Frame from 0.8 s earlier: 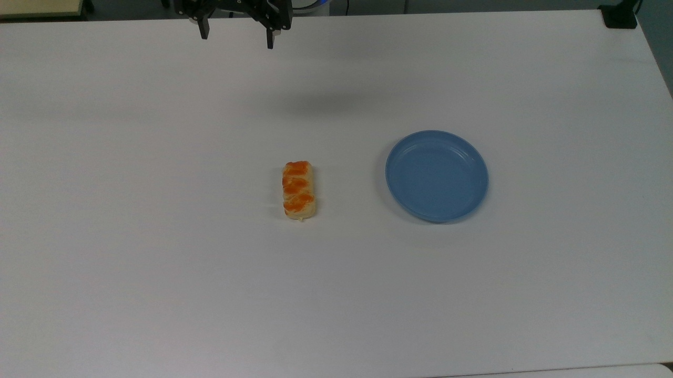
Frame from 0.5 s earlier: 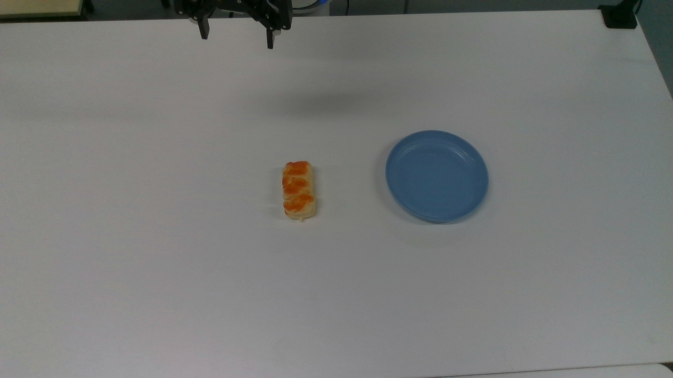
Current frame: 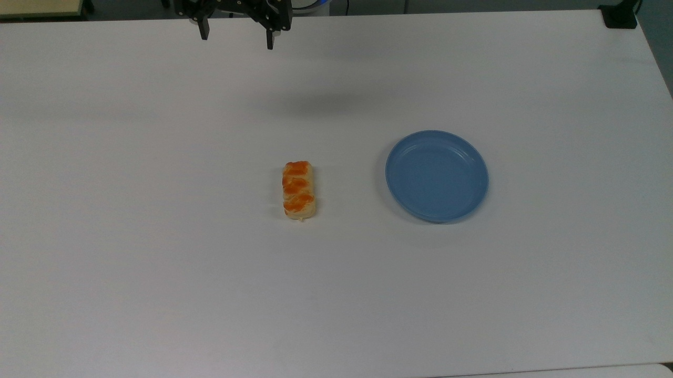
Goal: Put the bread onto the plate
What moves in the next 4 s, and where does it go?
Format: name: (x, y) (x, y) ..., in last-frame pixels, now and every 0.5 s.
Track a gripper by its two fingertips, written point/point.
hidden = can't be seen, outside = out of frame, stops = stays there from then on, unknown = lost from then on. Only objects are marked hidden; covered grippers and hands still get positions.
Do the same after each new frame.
toasted bread loaf: (299, 190) (299, 190) (299, 190) (299, 190) (304, 190) (316, 186) (404, 166) (435, 172) (441, 181)
gripper: (209, 39)/(267, 47) (220, 65)/(276, 72) (260, 139)/(311, 141) (284, 178)/(330, 177) (289, 193)/(322, 193) (305, 191)/(325, 190) (395, 170)/(415, 169) (424, 174)/(446, 173) (422, 180)/(462, 178)

